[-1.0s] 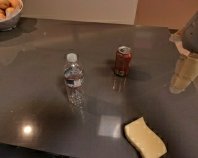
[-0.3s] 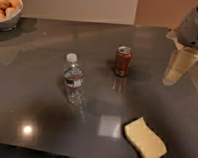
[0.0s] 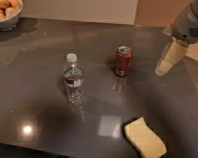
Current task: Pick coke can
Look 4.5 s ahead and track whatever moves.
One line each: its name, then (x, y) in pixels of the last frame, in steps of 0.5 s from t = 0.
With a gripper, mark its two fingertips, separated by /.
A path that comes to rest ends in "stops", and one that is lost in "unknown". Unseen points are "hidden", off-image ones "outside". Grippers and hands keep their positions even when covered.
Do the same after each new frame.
red coke can: (123, 61) (123, 61) (123, 61) (123, 61) (123, 61) (123, 60) (124, 57) (128, 51) (132, 43) (134, 39)
robot gripper: (159, 72)/(165, 31) (149, 62)/(158, 28) (138, 59)/(148, 29) (129, 63)/(137, 35) (125, 66)/(131, 41) (123, 65)/(129, 47) (124, 60)/(128, 50) (128, 54)/(132, 43) (134, 47)/(137, 35) (137, 43)/(140, 30)

